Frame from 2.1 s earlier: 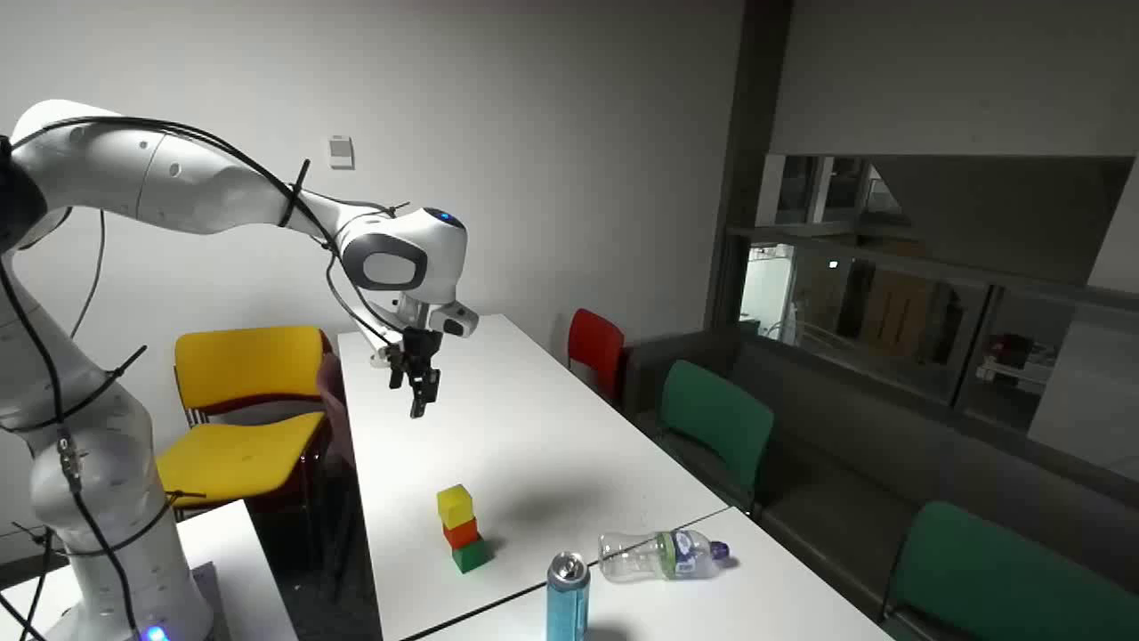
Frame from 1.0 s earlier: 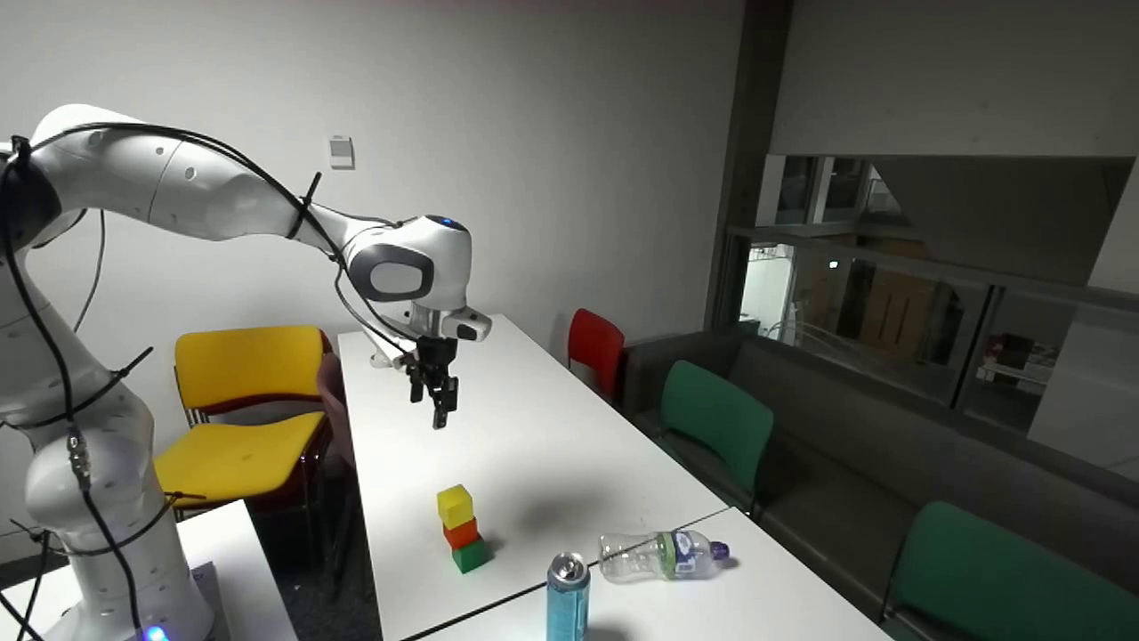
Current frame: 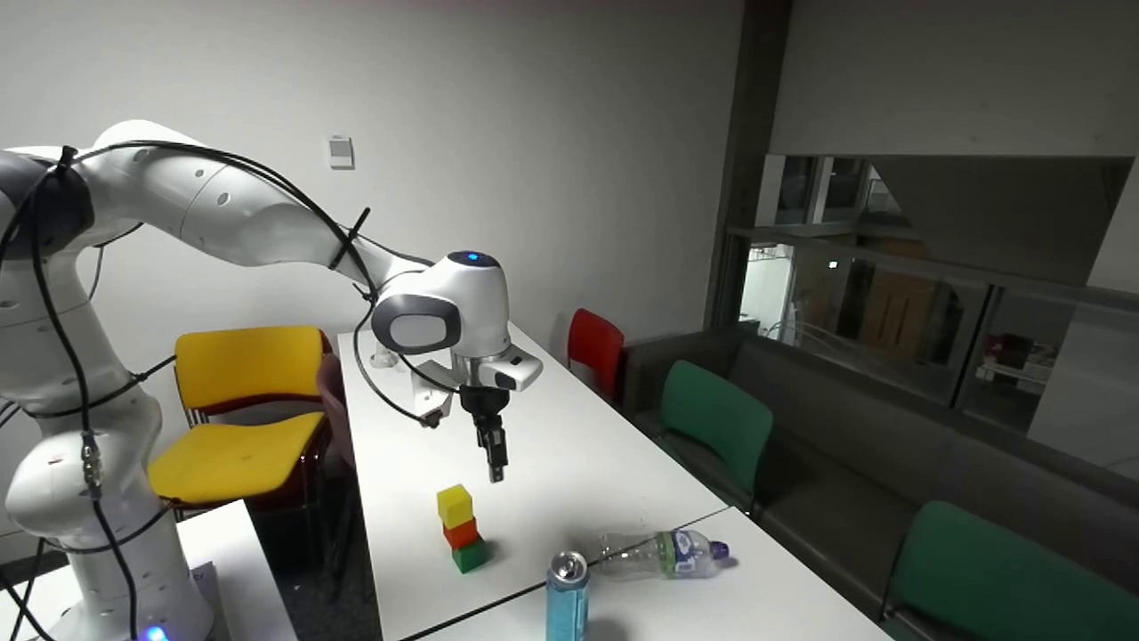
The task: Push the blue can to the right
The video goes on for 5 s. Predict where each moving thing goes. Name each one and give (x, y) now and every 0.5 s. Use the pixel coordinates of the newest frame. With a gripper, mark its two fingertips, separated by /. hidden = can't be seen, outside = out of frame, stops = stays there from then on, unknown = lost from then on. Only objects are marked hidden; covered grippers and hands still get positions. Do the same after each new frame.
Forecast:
gripper: (500, 481)/(487, 448) (525, 462)/(511, 431) (531, 466)/(518, 435) (540, 504)/(529, 468) (535, 548)/(527, 506) (536, 566)/(529, 520) (536, 572)/(527, 525) (539, 566)/(529, 520) (545, 567)/(534, 521) (551, 570)/(540, 524) (562, 578)/(553, 530)

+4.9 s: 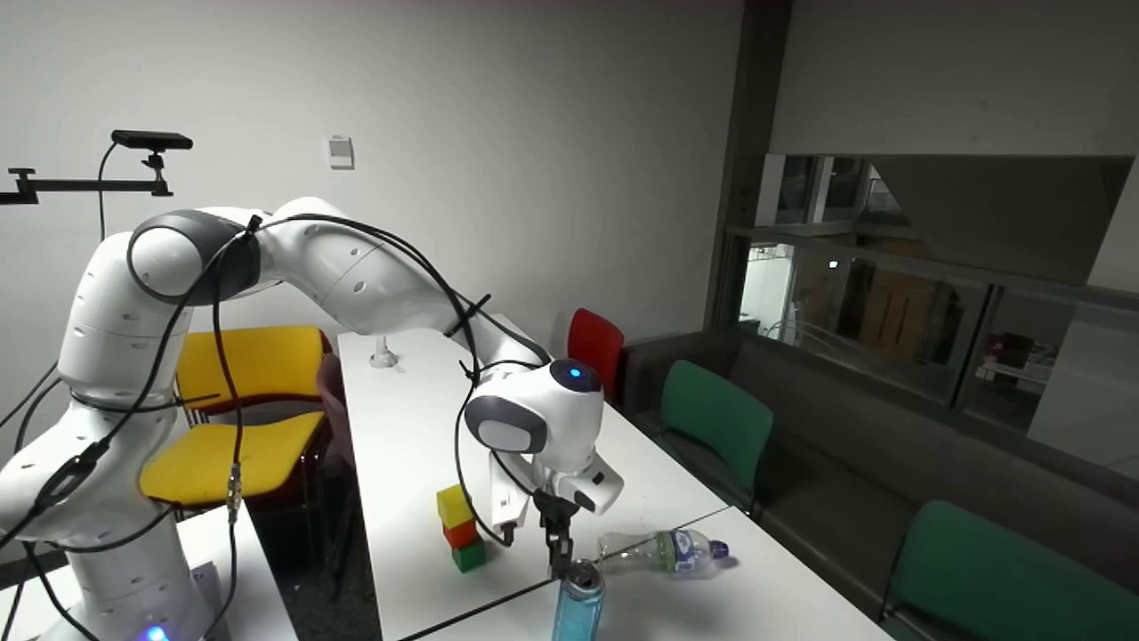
gripper: (556, 578)/(547, 530) (571, 575)/(565, 528) (572, 567)/(566, 521) (572, 533)/(560, 489) (567, 512)/(554, 470) (573, 494)/(557, 454) (572, 500)/(557, 459) (578, 516)/(563, 476) (577, 538)/(564, 497) (574, 562)/(567, 518) (575, 571)/(576, 524)

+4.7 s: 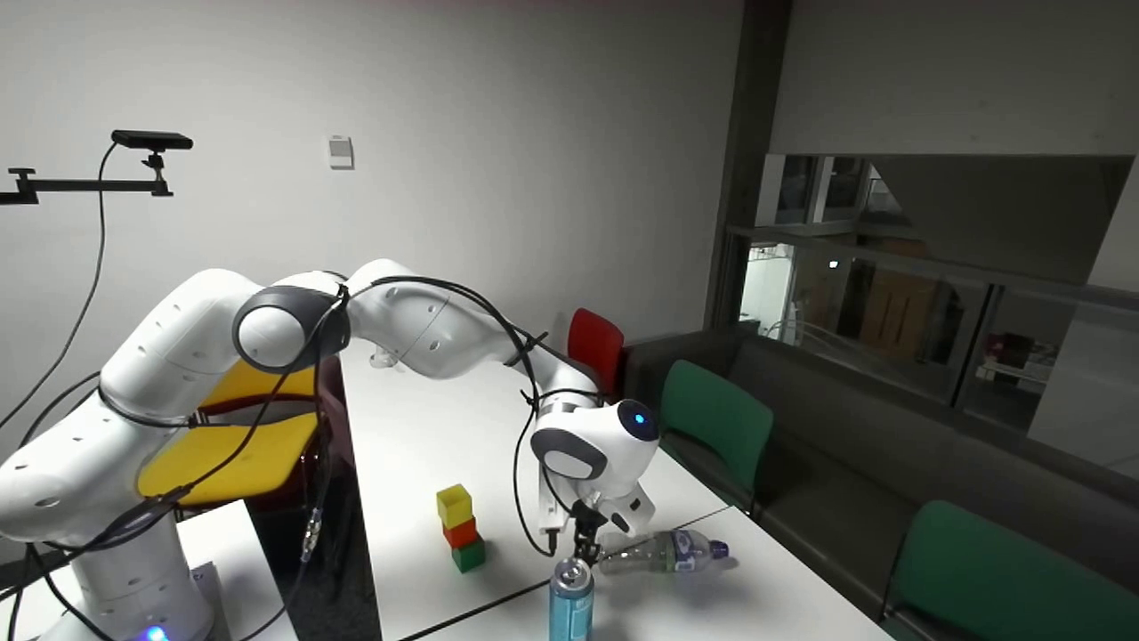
blue can: (571, 611) (571, 611) (568, 617) (565, 623) (563, 626) (562, 628) (560, 635) (559, 639) (557, 639) (555, 639) hidden
gripper: (575, 567)/(571, 521) (573, 574)/(576, 526) (561, 589)/(567, 541) (555, 602)/(563, 552) (554, 602)/(564, 553) (554, 606)/(566, 557) (555, 615)/(568, 565) (553, 624)/(567, 574) (552, 639)/(567, 588) outside/(563, 609) outside/(562, 628)

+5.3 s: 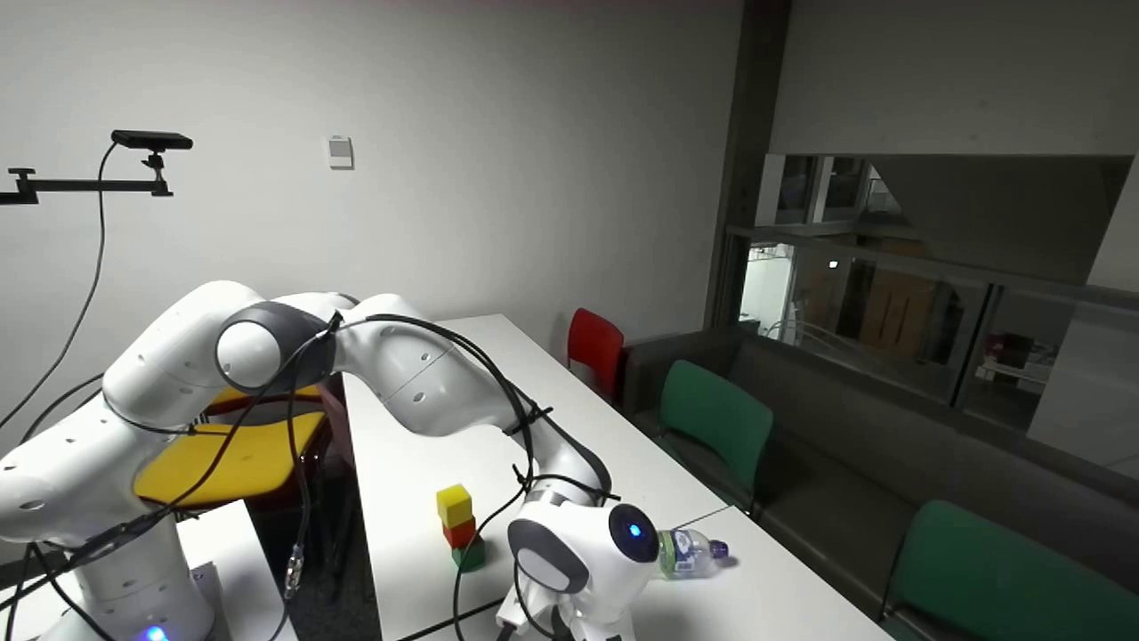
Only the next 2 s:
gripper: outside/(563, 636) outside outside/(578, 618) outside/(588, 589) (568, 625)/(574, 562)

